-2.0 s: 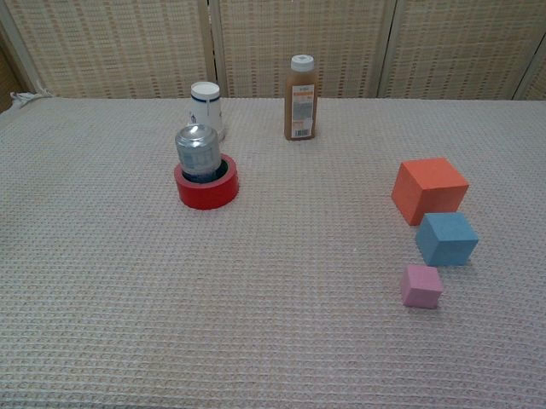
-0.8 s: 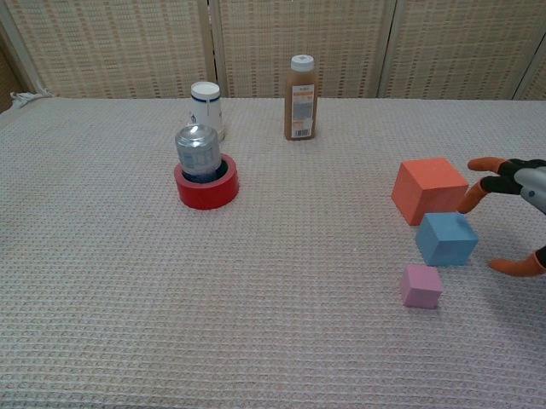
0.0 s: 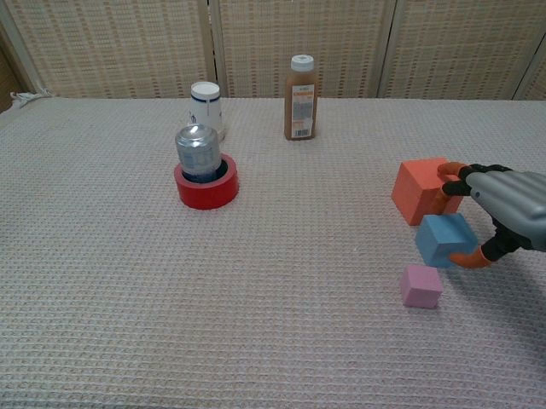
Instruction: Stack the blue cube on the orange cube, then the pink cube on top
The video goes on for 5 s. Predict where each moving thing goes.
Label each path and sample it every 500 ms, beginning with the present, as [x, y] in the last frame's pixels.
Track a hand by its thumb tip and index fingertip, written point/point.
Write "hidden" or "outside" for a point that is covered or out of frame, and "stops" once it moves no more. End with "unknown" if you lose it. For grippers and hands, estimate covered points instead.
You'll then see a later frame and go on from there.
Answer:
blue cube: [446, 240] [450, 221] [449, 152] [439, 148] [444, 158] stops
robot hand: [450, 256]/[433, 216] [451, 234]/[438, 195] [453, 162]/[438, 126] [442, 156]/[428, 123] [447, 167]/[432, 135] [444, 167]/[427, 135] [451, 158]/[417, 98] [501, 238]/[462, 184] [460, 305]/[433, 258] [431, 300]/[417, 266] [426, 292]/[415, 260]

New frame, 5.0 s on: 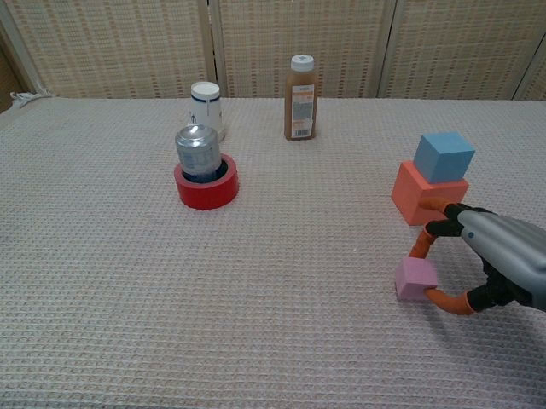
pink cube: [416, 279] [413, 204] [461, 83] [483, 98] [464, 122] [457, 124] [451, 123] [452, 130] stops
robot hand: [426, 292]/[415, 260] [428, 218]/[410, 181] [477, 90]/[456, 59] [498, 103]/[477, 79] [480, 127]/[457, 105] [470, 129]/[450, 107] [465, 129]/[447, 105] [465, 136]/[448, 114] [468, 137]/[450, 114] [472, 133]/[450, 107] [483, 120]/[450, 72]

